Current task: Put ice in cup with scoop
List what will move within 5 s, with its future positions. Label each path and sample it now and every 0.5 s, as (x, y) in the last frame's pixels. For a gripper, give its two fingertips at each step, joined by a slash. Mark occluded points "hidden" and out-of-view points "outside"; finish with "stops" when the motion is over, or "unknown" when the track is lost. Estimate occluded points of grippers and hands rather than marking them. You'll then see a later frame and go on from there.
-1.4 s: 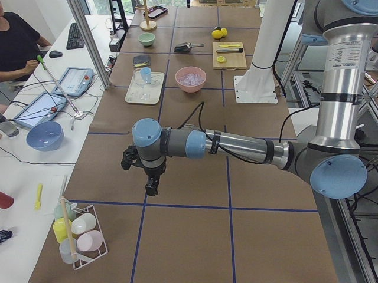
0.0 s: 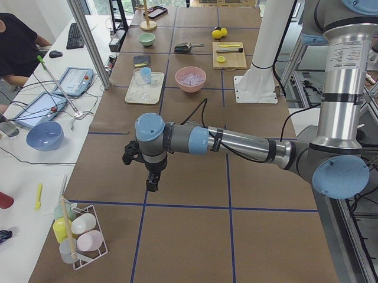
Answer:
robot's left gripper: (155, 188)/(162, 168) (152, 179)/(161, 160) (159, 153)/(171, 139) (169, 115)/(182, 106) (177, 97)/(191, 93) (182, 95)/(195, 92) (183, 97)/(197, 95) (186, 99)/(199, 98) (187, 97)/(200, 97) stops
robot's right gripper: (189, 9)/(189, 5) (190, 12)/(189, 7) (190, 13)/(188, 9) (190, 13)/(188, 9) (189, 13)/(188, 9) (192, 21)/(192, 17) (198, 34)/(198, 30) (201, 42)/(202, 37) (201, 46)/(203, 40) (201, 49)/(202, 43) (201, 51)/(202, 45)

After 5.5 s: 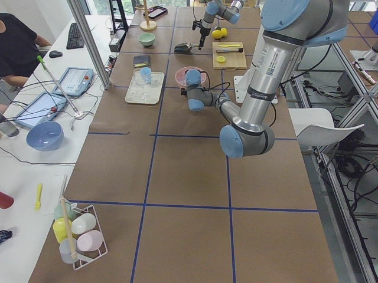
metal scoop: (186, 47) (186, 44) (186, 42) (184, 42) (188, 46) (192, 50) (196, 55) (198, 58) (199, 59) stops
robot's right gripper: (201, 51)/(202, 47) (202, 49)/(202, 48) (202, 44)/(202, 42) (202, 41)/(201, 40) (200, 41)/(198, 40) (204, 37)/(202, 36) (210, 42)/(208, 40) (211, 44)/(208, 43) (212, 40)/(209, 39) (210, 42)/(207, 41) (208, 44)/(205, 43)

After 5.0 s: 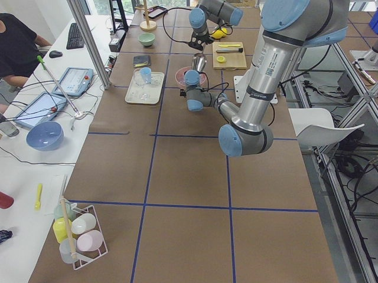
metal scoop: (199, 61) (197, 64) (194, 66) (193, 68) stops
robot's right gripper: (208, 44)/(205, 43) (206, 45)/(203, 44) (203, 50)/(200, 49) (202, 54)/(199, 53) (201, 56)/(199, 55) (201, 58)/(199, 57) (201, 61)/(199, 60) stops

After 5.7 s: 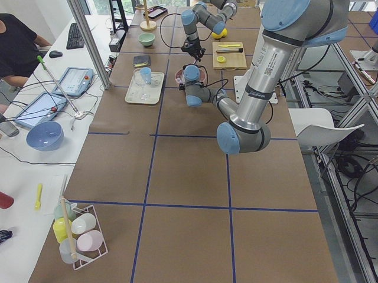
metal scoop: (191, 69) (191, 66) (190, 63) (185, 61) (179, 58) (171, 57) (164, 57) (157, 57) stops
robot's right gripper: (201, 62)/(199, 62) (201, 60)/(198, 60) (201, 58)/(198, 58) (199, 55)/(196, 55) (196, 54)/(194, 53) (190, 54)/(189, 53) (182, 55)/(181, 53) (177, 55)/(176, 54) stops

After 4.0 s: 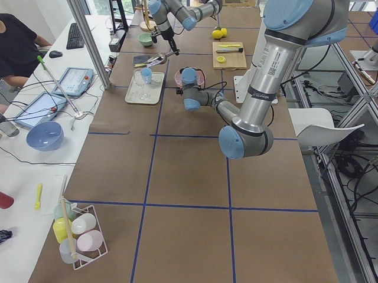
metal scoop: (158, 59) (157, 60) (157, 60) (158, 59) (157, 59) (159, 56) (163, 51) (166, 46) (172, 38) (176, 30) (178, 29)
robot's left gripper: (182, 94)/(196, 93) (182, 94)/(196, 93) (183, 94)/(196, 93) (183, 94)/(196, 93) (183, 94)/(196, 93) (183, 94)/(196, 93) (183, 93)/(196, 92) (178, 97)/(192, 95) (162, 112)/(176, 109) (153, 139)/(168, 133) (145, 165)/(158, 154)
robot's right gripper: (179, 56)/(178, 54) (178, 57)/(178, 56) (177, 56)/(177, 55) (178, 54)/(178, 52) (178, 53)/(178, 51) (177, 54)/(176, 52) (179, 51)/(179, 50) (187, 42)/(187, 40) (191, 33)/(191, 31) (195, 31)/(195, 29) (196, 31)/(196, 29)

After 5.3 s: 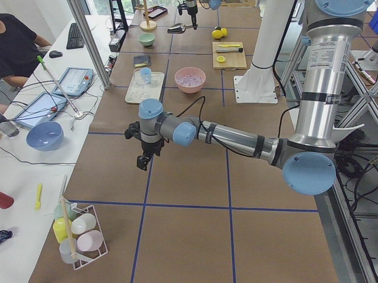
metal scoop: (178, 28) (182, 34) (185, 40) (187, 43) (188, 45) stops
robot's left gripper: (146, 171)/(158, 157) (150, 176)/(161, 160) (151, 176)/(161, 160) (151, 175)/(161, 159) (151, 175)/(161, 159) (151, 174)/(161, 159) (151, 174)/(161, 159) (149, 174)/(160, 159) (145, 185)/(152, 166) (154, 200)/(159, 178) (161, 206)/(167, 184)
robot's right gripper: (197, 31)/(197, 30) (201, 37)/(201, 35) (203, 44)/(203, 42) (204, 46)/(204, 45) (206, 48)/(206, 46) (206, 49)/(206, 47) (206, 49)/(205, 46) (203, 46)/(203, 40) (195, 33)/(197, 27) (190, 21)/(192, 16) (189, 16)/(190, 11)

